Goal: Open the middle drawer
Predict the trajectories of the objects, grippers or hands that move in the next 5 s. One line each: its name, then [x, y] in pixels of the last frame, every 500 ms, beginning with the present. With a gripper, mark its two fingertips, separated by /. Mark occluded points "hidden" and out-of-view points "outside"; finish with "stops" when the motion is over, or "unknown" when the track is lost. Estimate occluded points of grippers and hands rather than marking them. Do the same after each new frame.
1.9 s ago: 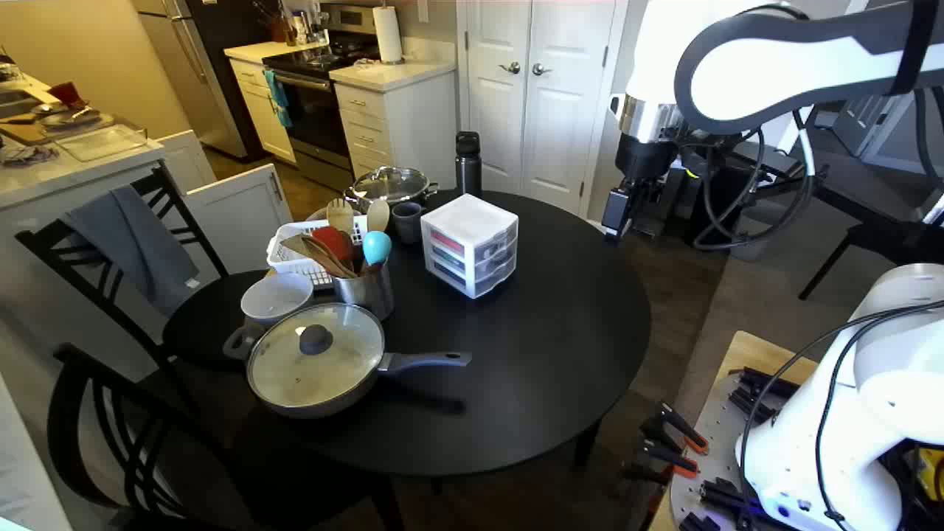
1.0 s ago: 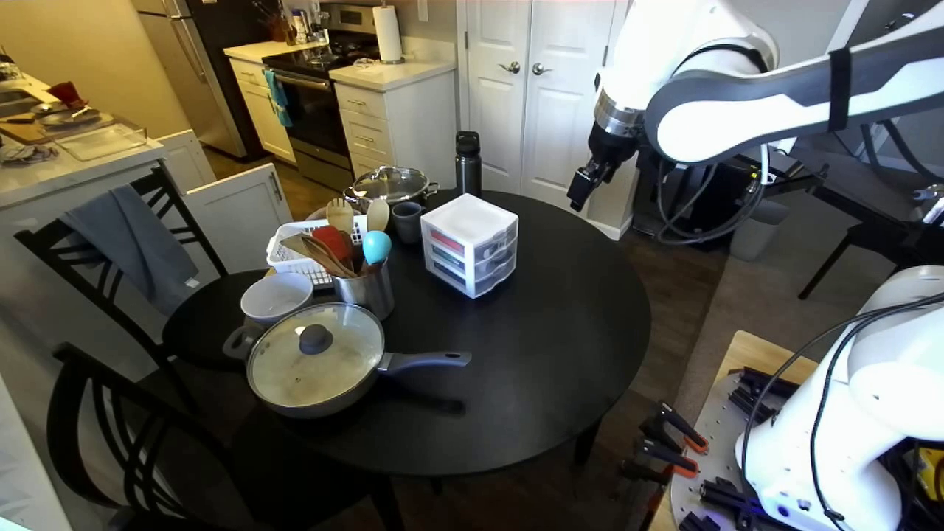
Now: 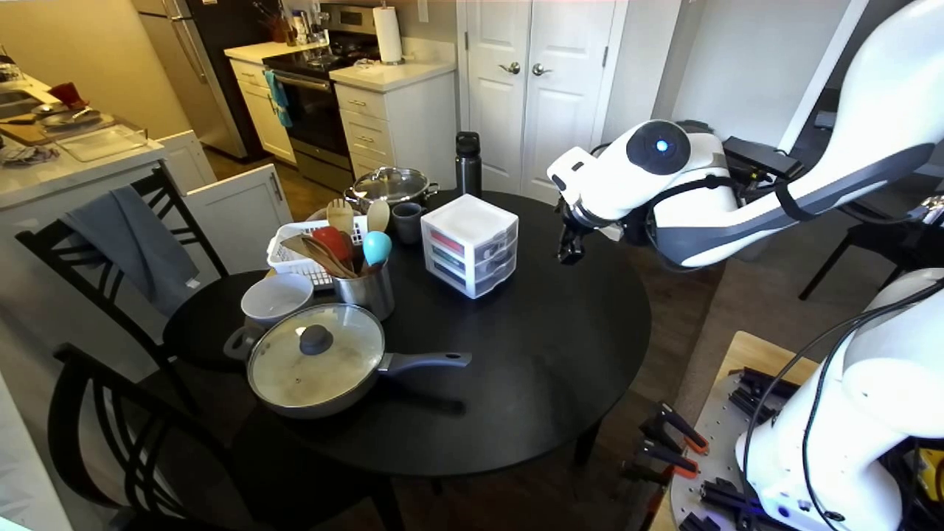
gripper: [558, 212]/[557, 253] [553, 207]/[566, 244] [537, 205]/[554, 240] [535, 197]/[550, 233] [532, 209]/[544, 242] [529, 255]/[540, 285] [510, 271]/[521, 298] [514, 269]/[525, 293] [516, 267]/[527, 291] [504, 273]/[515, 297] [498, 267]/[507, 291]

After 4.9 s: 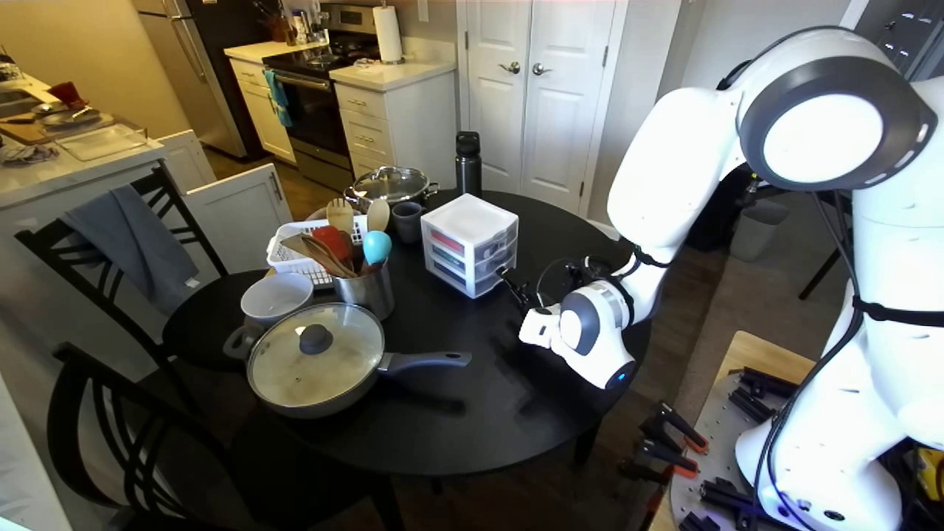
gripper: [499, 270]/[509, 294] [501, 259]/[508, 282] [508, 255]/[510, 280] [506, 247]/[509, 271] [502, 244]/[505, 267] [495, 243]/[499, 266] [494, 247]/[499, 266] [496, 250]/[499, 263] [497, 252]/[498, 256] [496, 255]/[496, 258] [497, 262]/[497, 265]

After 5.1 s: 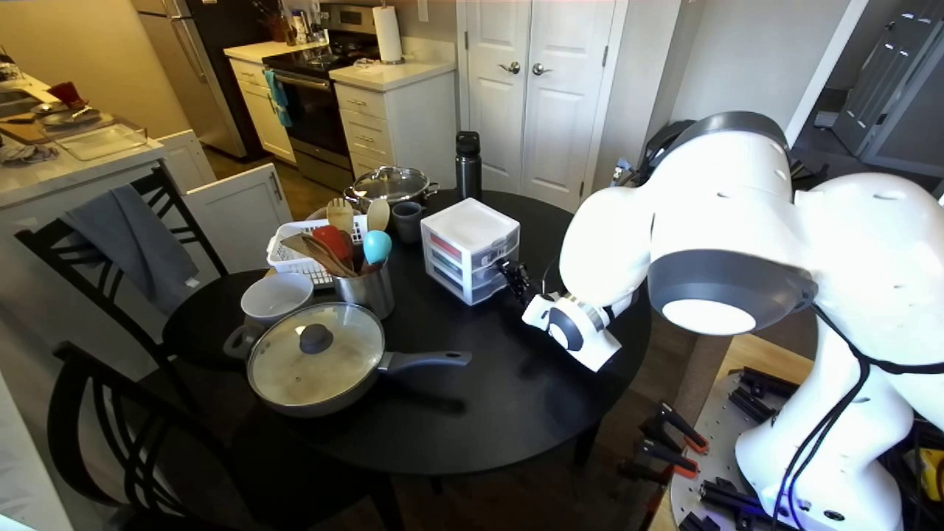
white plastic drawer unit: [470, 251] [473, 249] [479, 250] [485, 253] [488, 256] [489, 259] [488, 262] [484, 260] [479, 254] [473, 248] [472, 249]
translucent plastic drawer: [472, 258] [475, 257] [480, 257] [487, 261] [490, 263] [491, 267] [490, 269] [486, 267] [480, 261] [475, 255] [473, 257]
gripper: [498, 262]/[498, 265] [502, 259]/[502, 263] [509, 259]/[509, 263] [516, 263]/[516, 267] [515, 271]/[516, 275] [517, 275]/[519, 279] [514, 278]/[516, 282] [512, 273]/[514, 277] [507, 266]/[509, 269] [499, 256]/[501, 259] [496, 259]/[497, 263]

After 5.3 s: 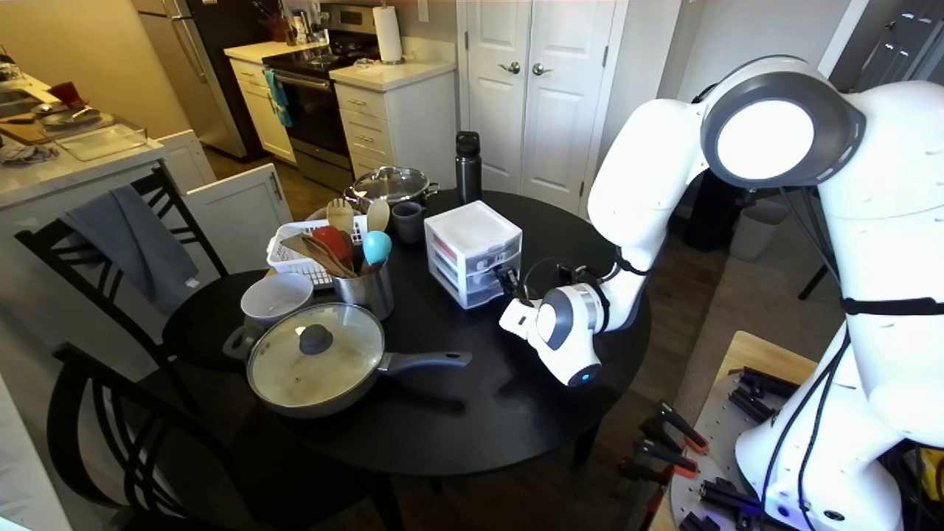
gripper: [495, 267]/[496, 271] [496, 274]/[496, 278] [492, 290]/[493, 294] [499, 283]/[500, 287] [520, 253]/[521, 257] [519, 253]/[521, 257] [506, 257]/[508, 264] [484, 273]/[487, 281] [486, 275]/[486, 276] [491, 269]/[494, 277] [501, 265]/[502, 269]

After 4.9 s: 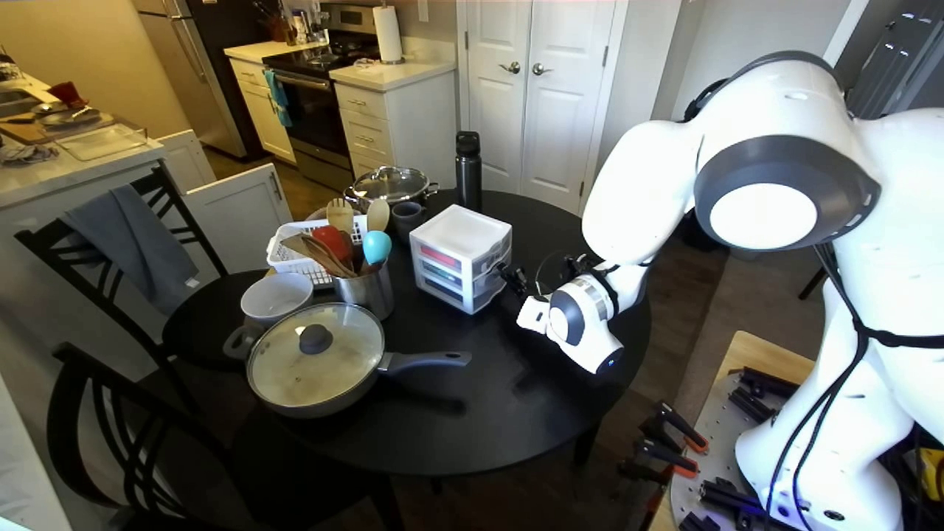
translucent plastic drawer: [463, 265] [463, 265] [471, 267] [490, 272] [504, 275] [514, 277] stops
gripper: [499, 265]/[502, 273] [501, 264]/[502, 267] [511, 267]/[511, 270] [536, 270]/[537, 273] [546, 272]/[547, 275] [558, 276]/[558, 279] [564, 278]/[565, 281] [565, 277]/[565, 278] [563, 271]/[564, 277] [563, 255]/[565, 275] [565, 237]/[565, 265]

